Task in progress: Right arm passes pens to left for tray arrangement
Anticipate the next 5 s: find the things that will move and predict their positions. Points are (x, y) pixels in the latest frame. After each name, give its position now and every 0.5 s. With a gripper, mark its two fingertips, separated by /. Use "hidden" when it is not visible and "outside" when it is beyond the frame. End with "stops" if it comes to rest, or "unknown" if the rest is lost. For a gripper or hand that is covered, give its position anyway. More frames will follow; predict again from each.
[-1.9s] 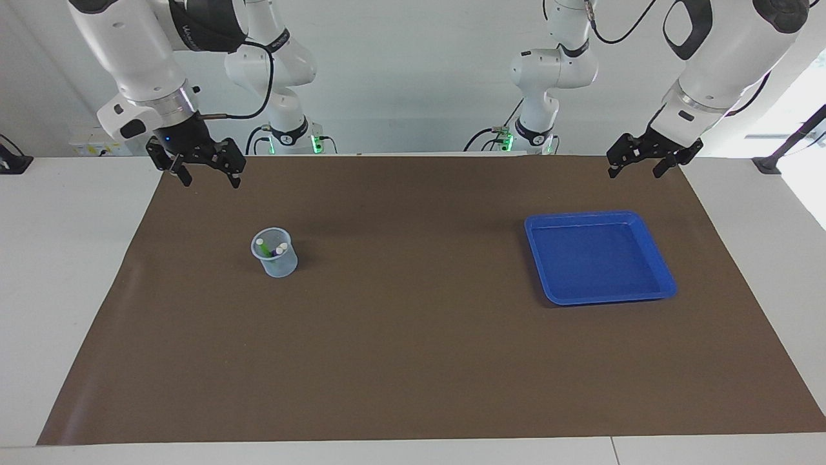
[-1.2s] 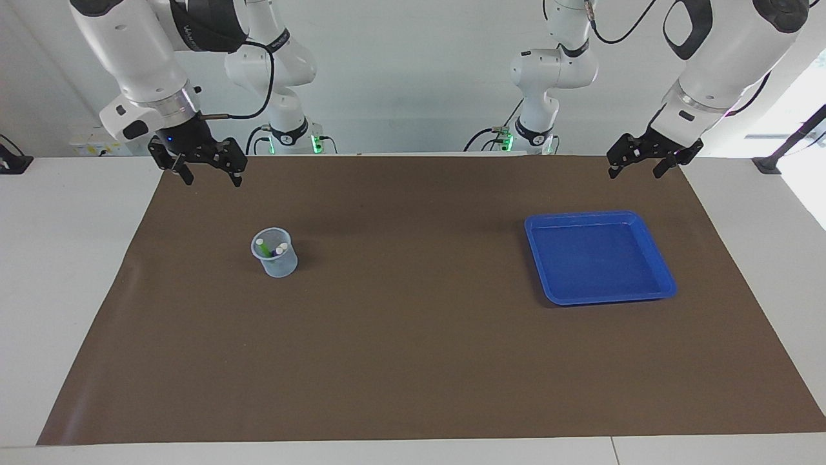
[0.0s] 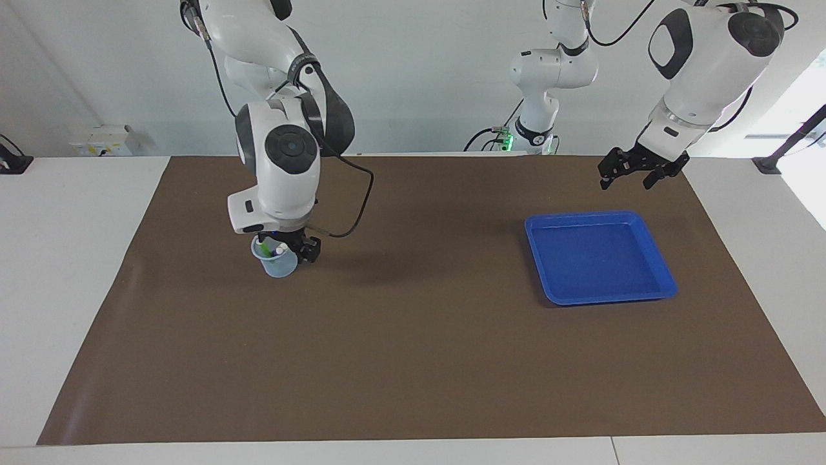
yellow pen: (274, 256) (274, 256) (274, 256) (274, 256) (274, 256) (274, 256) (271, 240) (286, 217) (337, 203) (409, 201) (463, 192)
robot's left gripper: (606, 186)/(646, 185) (593, 201)/(631, 201) (593, 201)/(631, 200) (590, 201)/(628, 200) (585, 205)/(622, 205) (583, 205)/(620, 205) (581, 206)/(619, 205) (580, 206)/(617, 206) (574, 206)/(611, 205) (559, 207)/(594, 201) (555, 200)/(571, 180)
robot's right gripper: (265, 240)/(300, 260) (284, 243)/(314, 266) (279, 238)/(307, 260) (279, 237)/(299, 255) (279, 239)/(295, 253) (282, 243)/(289, 250) (279, 237)/(284, 242) (283, 201)/(289, 206) (334, 201)/(337, 206) (398, 190)/(400, 196) (441, 179)/(442, 185)

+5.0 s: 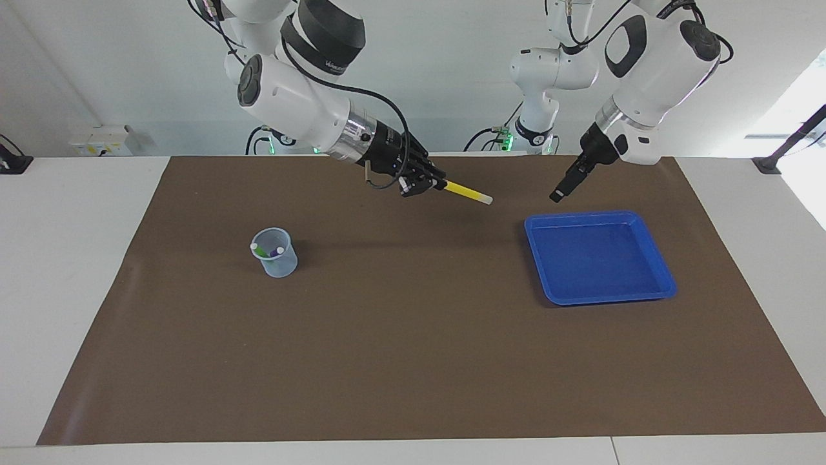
yellow pen: (465, 191) (483, 186) (492, 177) (495, 176) (496, 176) (496, 176) (496, 179) (496, 180) (499, 182) (519, 188) (555, 198)
robot's left gripper: (556, 199)/(570, 179) (567, 196)/(552, 167) (558, 195)/(530, 164) (534, 199)/(506, 170) (522, 203)/(497, 175) (513, 200)/(493, 175) (506, 197)/(493, 180) (498, 189)/(494, 183) (501, 190)/(496, 184) (514, 194)/(509, 188) (559, 207)/(556, 201)
robot's right gripper: (443, 179)/(444, 185) (461, 175)/(463, 182) (470, 167)/(472, 173) (473, 164)/(475, 171) (474, 165)/(475, 171) (474, 165)/(475, 171) (474, 167)/(475, 173) (474, 169)/(476, 175) (472, 165)/(475, 178) (424, 154)/(443, 179) (344, 174)/(377, 186)

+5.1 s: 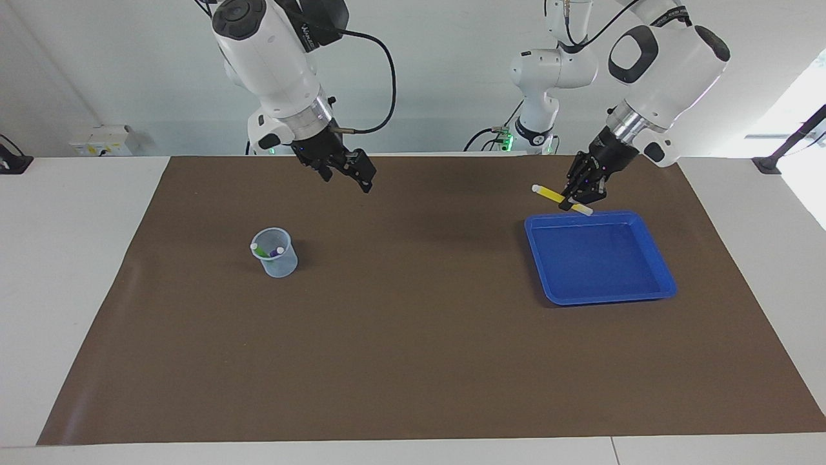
yellow pen: (563, 200) (577, 215) (586, 244) (585, 260) (578, 265) stops
purple pen: (275, 256) (275, 256) (275, 256) (275, 256) (275, 256) (275, 256) (275, 256) (275, 253) (277, 236) (339, 228) (408, 219)
robot's left gripper: (563, 208)/(562, 203) (577, 221)/(579, 218) (584, 250)/(590, 249) (583, 266)/(589, 266) (576, 271)/(582, 270) (571, 271)/(591, 269) (568, 270)/(599, 267) (570, 270)/(601, 267) (583, 257)/(613, 250) (585, 236)/(609, 222) (587, 219)/(592, 194)
robot's right gripper: (332, 178)/(368, 188) (276, 195)/(321, 201) (250, 229)/(293, 236) (263, 250)/(297, 263) (268, 248)/(292, 259) (268, 246)/(290, 257) (270, 247)/(287, 255) (274, 246)/(280, 250) (272, 230)/(279, 234) (332, 220)/(336, 224) (402, 211)/(404, 216)

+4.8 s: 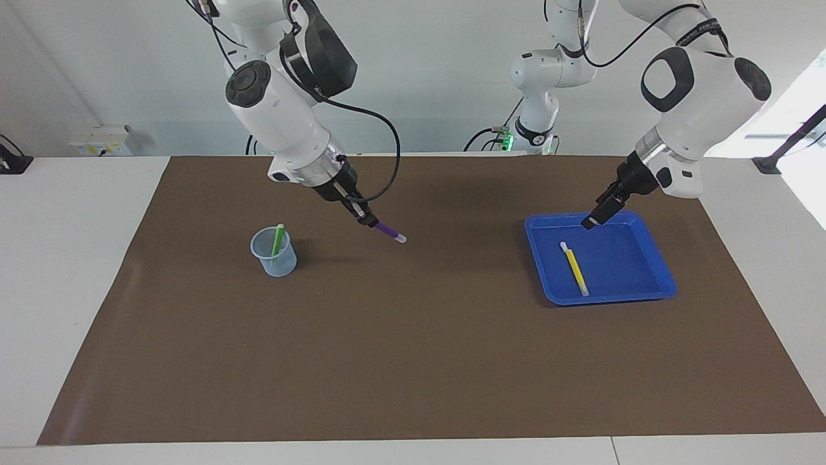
purple pen: (383, 229) (443, 207) (482, 187) (497, 179) (503, 178) (504, 179) (505, 180) (509, 181) (540, 189) (591, 202) (615, 225)
robot's left gripper: (588, 225)/(600, 204) (579, 209)/(571, 179) (551, 201)/(529, 169) (516, 196)/(494, 166) (517, 197)/(495, 169) (509, 193)/(498, 180) (504, 189)/(499, 183) (510, 191)/(505, 185) (531, 197)/(526, 191) (589, 207)/(587, 202) (610, 228)/(612, 224)
robot's right gripper: (372, 218)/(376, 223) (439, 193)/(441, 198) (463, 180)/(465, 186) (477, 171)/(479, 177) (483, 169)/(485, 175) (483, 170)/(485, 176) (484, 172)/(487, 178) (477, 170)/(484, 188) (437, 182)/(455, 209) (362, 207)/(391, 225) (290, 220)/(325, 234)

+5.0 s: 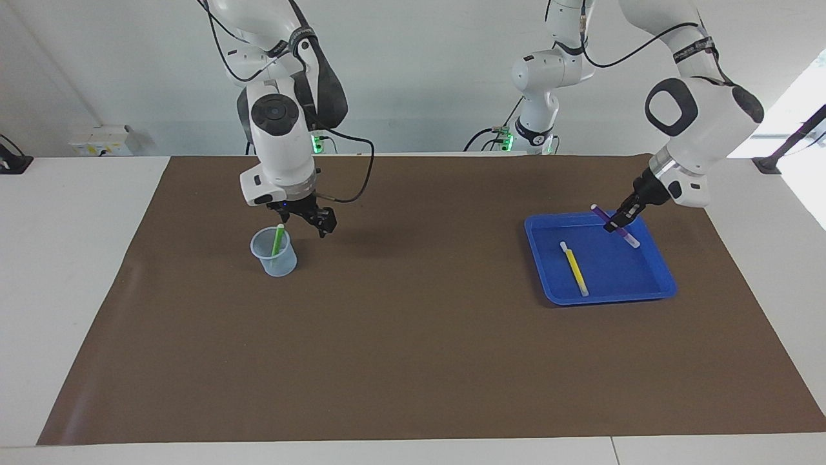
purple pen: (616, 226) (610, 249) (609, 254) (606, 258) stops
green pen: (276, 247) (276, 247) (276, 247) (276, 247) (275, 247) (273, 248) (270, 238) (321, 223) (411, 199) (477, 179) (508, 176)
robot's left gripper: (610, 229)/(612, 225) (604, 252)/(610, 250) (603, 255)/(609, 253) (599, 256)/(616, 252) (596, 255)/(625, 250) (604, 251)/(633, 243) (601, 238)/(622, 221) (586, 213)/(597, 191) (583, 206)/(587, 184) (581, 205)/(571, 181) (569, 191)/(554, 167)
robot's right gripper: (288, 221)/(322, 234) (271, 225)/(303, 238) (266, 223)/(294, 235) (263, 225)/(287, 237) (273, 228)/(287, 235) (277, 231)/(283, 234) (273, 214)/(279, 217) (307, 199)/(313, 201) (405, 174)/(409, 175) (474, 145)/(479, 146) (502, 147)/(507, 147)

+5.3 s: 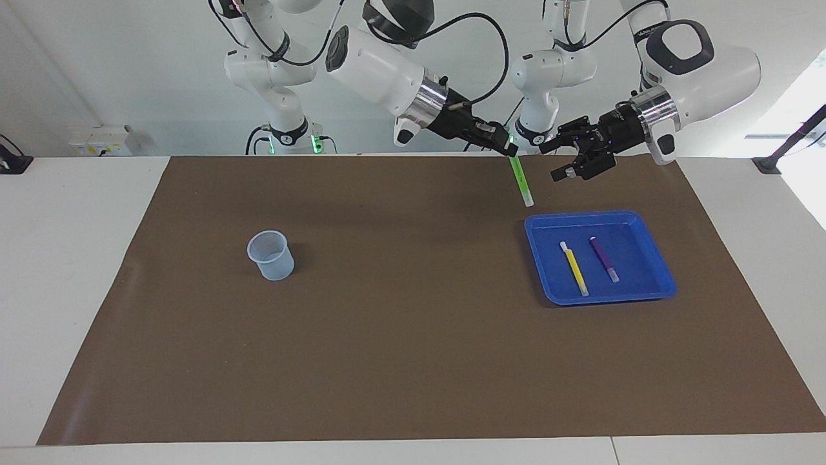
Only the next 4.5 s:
green pen: (521, 178) (530, 171) (534, 167) (537, 164) (537, 164) (538, 165) (537, 164) (539, 165) (551, 177) (589, 199)
robot's left gripper: (554, 177)/(543, 152) (550, 173)/(536, 149) (539, 174)/(527, 154) (537, 173)/(526, 157) (541, 171)/(533, 158) (536, 167)/(533, 162) (535, 166)/(533, 162) (536, 167)/(533, 163) (547, 182)/(545, 178) (591, 201)/(593, 198)
robot's right gripper: (509, 151)/(515, 152) (517, 145)/(523, 145) (523, 137)/(529, 138) (525, 136)/(531, 136) (525, 137)/(530, 137) (526, 137)/(531, 138) (524, 138)/(532, 138) (484, 154)/(515, 155) (380, 198)/(414, 201) (290, 227)/(325, 232)

